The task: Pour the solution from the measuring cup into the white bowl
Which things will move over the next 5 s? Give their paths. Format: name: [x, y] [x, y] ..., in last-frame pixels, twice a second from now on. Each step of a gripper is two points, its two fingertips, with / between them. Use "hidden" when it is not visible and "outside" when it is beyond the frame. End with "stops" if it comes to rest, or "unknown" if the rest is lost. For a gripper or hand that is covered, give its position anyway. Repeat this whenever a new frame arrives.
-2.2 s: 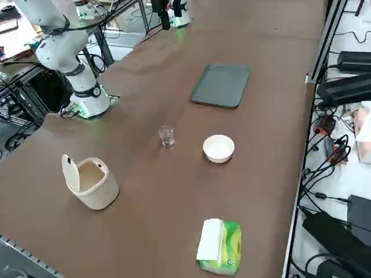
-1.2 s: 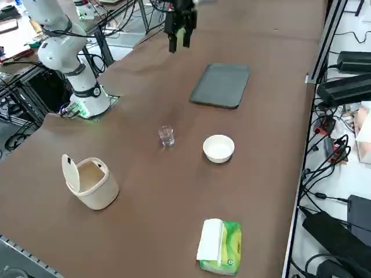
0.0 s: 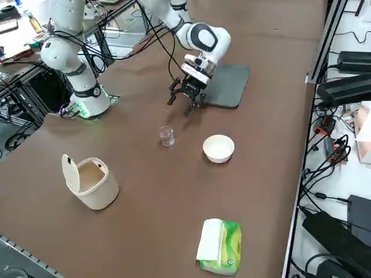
clear measuring cup: [167, 136] [167, 136] [167, 136] [167, 136] [167, 135] [169, 131] [174, 126] [189, 119] [204, 112] [214, 115] [218, 120]
gripper: [169, 104]/[186, 115] [165, 117]/[180, 128] [163, 125]/[177, 135] [161, 130]/[175, 140] [157, 134]/[171, 144] [160, 135]/[171, 143] [165, 125]/[178, 132] [176, 116]/[192, 121] [193, 113]/[210, 117] [207, 116]/[225, 118] [210, 125]/[227, 127]

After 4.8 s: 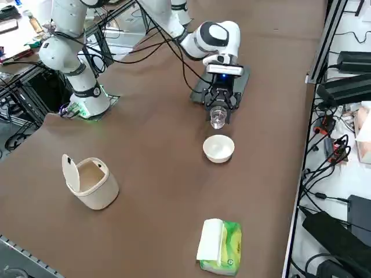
clear measuring cup: [218, 118] [218, 122] [219, 125] [220, 125] [221, 125] [219, 125] [217, 125] [211, 125] [200, 123] [179, 115] [170, 123]
gripper: [209, 121]/[227, 124] [210, 126]/[227, 128] [209, 127]/[225, 130] [212, 125]/[229, 127] [213, 123]/[230, 125] [209, 115]/[227, 115] [206, 118]/[223, 117] [205, 119]/[222, 119] [193, 121]/[209, 127] [169, 117]/[182, 127] [155, 124]/[166, 133]

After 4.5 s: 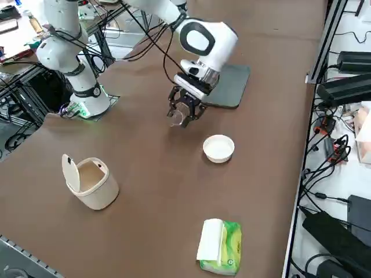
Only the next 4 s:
clear measuring cup: [179, 115] [170, 123] [161, 132] [159, 134] stops
gripper: [169, 117]/[182, 127] [155, 124]/[166, 133] [149, 132]/[160, 141] [150, 132]/[161, 142] [158, 125]/[172, 137] [172, 99]/[188, 111] [172, 62]/[194, 70] [163, 54]/[186, 54] [162, 54]/[178, 44]

